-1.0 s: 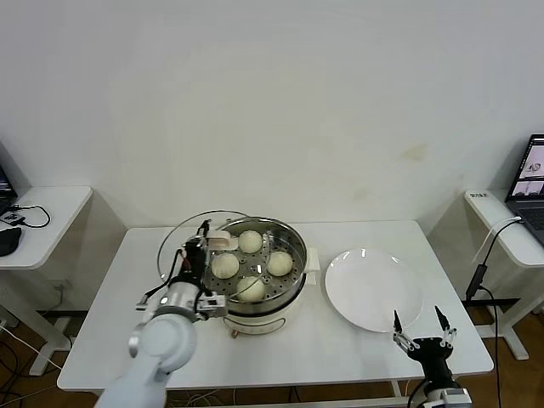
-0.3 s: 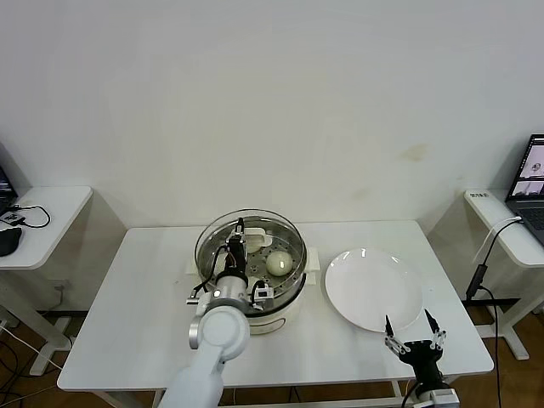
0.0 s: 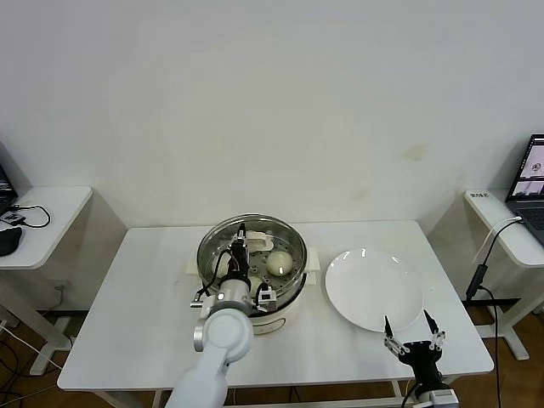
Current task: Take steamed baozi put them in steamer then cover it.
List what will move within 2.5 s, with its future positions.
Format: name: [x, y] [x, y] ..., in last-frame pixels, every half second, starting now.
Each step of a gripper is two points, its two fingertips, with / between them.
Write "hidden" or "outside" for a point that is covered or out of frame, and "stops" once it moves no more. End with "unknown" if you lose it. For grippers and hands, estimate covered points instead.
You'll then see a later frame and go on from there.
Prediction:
robot's left gripper: [246, 225]/[246, 228] [249, 230]/[249, 232] [248, 225]/[250, 238] [239, 226]/[248, 251] [177, 249]/[213, 268] [144, 306]/[185, 310]
robot's right gripper: [426, 311]/[389, 315] [423, 312]/[386, 316] [422, 313]/[385, 317] [420, 314]/[383, 319] [409, 317]/[373, 323] [400, 331]/[364, 339]

